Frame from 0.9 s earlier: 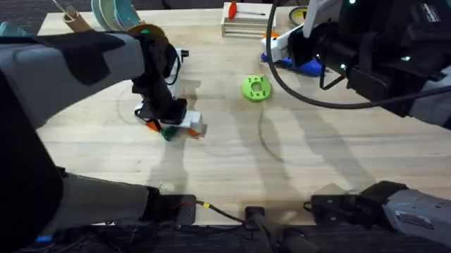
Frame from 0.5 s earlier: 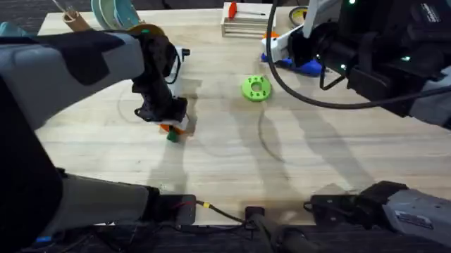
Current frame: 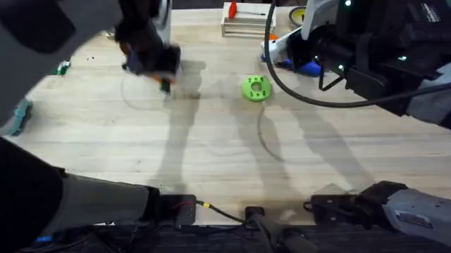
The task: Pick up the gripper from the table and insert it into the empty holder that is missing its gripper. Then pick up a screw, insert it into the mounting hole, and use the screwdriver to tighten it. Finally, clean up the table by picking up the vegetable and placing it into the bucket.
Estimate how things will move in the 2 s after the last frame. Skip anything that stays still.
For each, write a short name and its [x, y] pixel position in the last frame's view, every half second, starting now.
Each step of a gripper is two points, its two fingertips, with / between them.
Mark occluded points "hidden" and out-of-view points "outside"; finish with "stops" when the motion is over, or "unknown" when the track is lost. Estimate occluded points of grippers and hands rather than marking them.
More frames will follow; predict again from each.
dark green toy vegetable: [166, 82] [133, 34] [132, 43] stops
left gripper: [159, 80]/[171, 82] [127, 33]/[138, 33] [123, 46]/[140, 43] [112, 51]/[151, 42] outside
right gripper: [266, 37]/[309, 16] [266, 37]/[309, 16] [266, 37]/[309, 16] [269, 34]/[313, 13] [281, 22]/[328, 1]

